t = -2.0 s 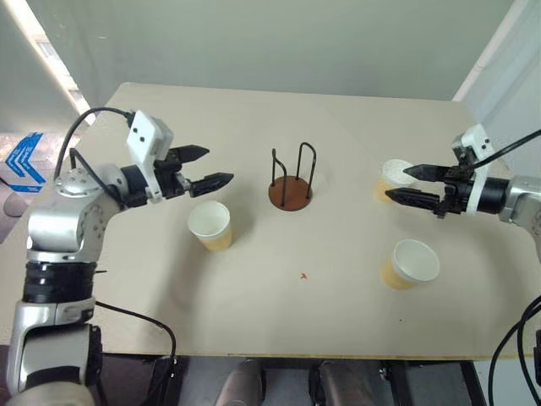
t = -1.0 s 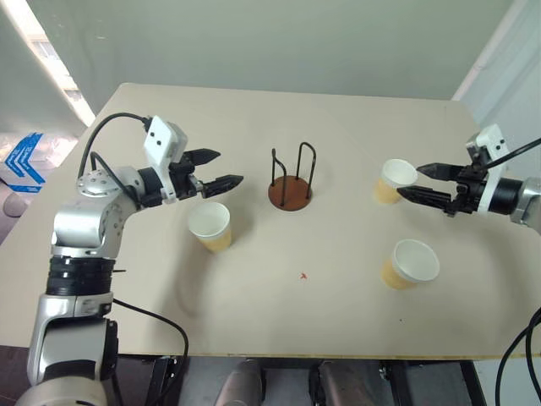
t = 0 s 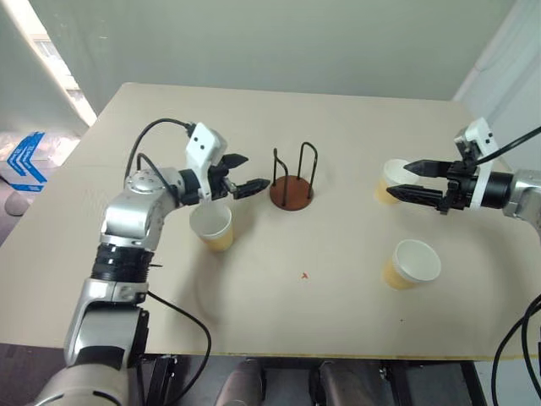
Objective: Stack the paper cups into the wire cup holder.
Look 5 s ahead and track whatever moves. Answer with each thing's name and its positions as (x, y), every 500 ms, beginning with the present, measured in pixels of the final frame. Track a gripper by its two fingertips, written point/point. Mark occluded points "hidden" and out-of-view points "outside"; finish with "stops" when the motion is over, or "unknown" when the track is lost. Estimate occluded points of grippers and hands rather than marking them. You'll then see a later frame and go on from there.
wire cup holder with brown base: (292, 182) (292, 182) (297, 181) (307, 184) (320, 220) (325, 232) (324, 231) (320, 230) stops
yellow and white paper cup: (395, 181) (398, 181) (401, 181) (406, 183) (406, 183) (406, 183) (404, 182) (398, 179) (398, 179) (397, 173) (391, 142)
yellow and white paper cup: (211, 226) (211, 226) (216, 224) (221, 223) (223, 222) (223, 222) (221, 223) (217, 223) (216, 223) (215, 224) (211, 225)
left gripper: (249, 159)/(270, 182) (270, 172)/(287, 198) (293, 169)/(303, 185) (305, 173)/(308, 177) (317, 210)/(320, 213) (320, 220)/(324, 234) (298, 195)/(307, 225) (254, 148)/(268, 176) (241, 159)/(256, 184) (238, 170)/(252, 194) (246, 178)/(257, 205)
right gripper: (403, 167)/(386, 189) (411, 177)/(393, 199) (416, 179)/(397, 201) (421, 189)/(402, 211) (434, 178)/(415, 206) (431, 172)/(411, 198) (425, 163)/(405, 189) (415, 147)/(394, 174) (405, 162)/(391, 186) (393, 169)/(385, 186) (394, 145)/(380, 159)

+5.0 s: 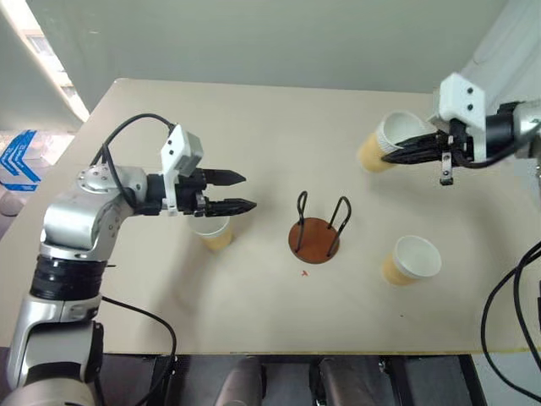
yellow and white paper cup: (391, 142) (366, 162) (340, 183) (317, 211) (312, 217) (312, 217) (312, 217) (312, 217) (313, 217) (318, 217) (320, 217)
yellow and white paper cup: (211, 225) (211, 223) (212, 222) (209, 222) (209, 222) (209, 222) (210, 220) (218, 211) (261, 173) (306, 163) (327, 181)
left gripper: (246, 178)/(257, 205) (244, 178)/(254, 205) (241, 177)/(252, 205) (225, 190)/(233, 220) (201, 204)/(203, 239) (212, 208)/(209, 241) (214, 209)/(209, 239) (220, 212)/(226, 227) (257, 173)/(270, 190) (302, 163)/(313, 183) (325, 183)/(331, 200)
right gripper: (394, 145)/(380, 159) (369, 165)/(358, 181) (344, 186)/(336, 202) (338, 169)/(335, 196) (344, 153)/(340, 180) (336, 161)/(331, 188) (339, 163)/(333, 189) (347, 164)/(341, 189) (372, 170)/(365, 195) (386, 190)/(381, 218) (387, 190)/(380, 218)

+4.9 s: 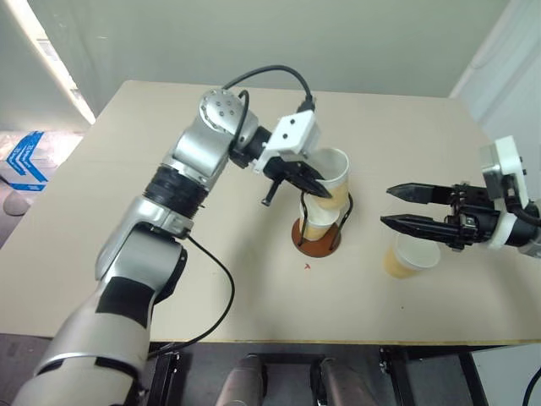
wire cup holder with brown base: (319, 225) (319, 225) (319, 225) (319, 225) (319, 225) (319, 225) (316, 224) (305, 220) stops
yellow and white paper cup: (320, 217) (320, 217) (320, 217) (320, 217) (320, 217) (320, 217) (318, 216) (308, 213) stops
yellow and white paper cup: (327, 178) (325, 193) (323, 211) (321, 211) (323, 211) (323, 211) (320, 210) (308, 207) stops
yellow and white paper cup: (412, 253) (416, 253) (415, 253) (412, 252) (415, 252) (417, 244) (387, 201) (346, 169) (328, 164) (316, 183) (305, 200)
left gripper: (325, 179)/(332, 197) (325, 195)/(325, 212) (335, 170)/(321, 212) (280, 144)/(277, 187) (255, 158)/(255, 198) (245, 168)/(246, 207) (249, 172)/(250, 211) (253, 173)/(255, 212) (252, 172)/(254, 210) (248, 170)/(251, 208) (242, 168)/(247, 205)
right gripper: (386, 190)/(380, 218) (389, 187)/(381, 215) (396, 193)/(388, 219) (414, 222)/(403, 245) (412, 238)/(405, 263) (413, 243)/(406, 259) (388, 207)/(379, 219) (349, 178)/(341, 192) (332, 173)/(325, 186) (317, 187)/(314, 202) (314, 178)/(315, 200)

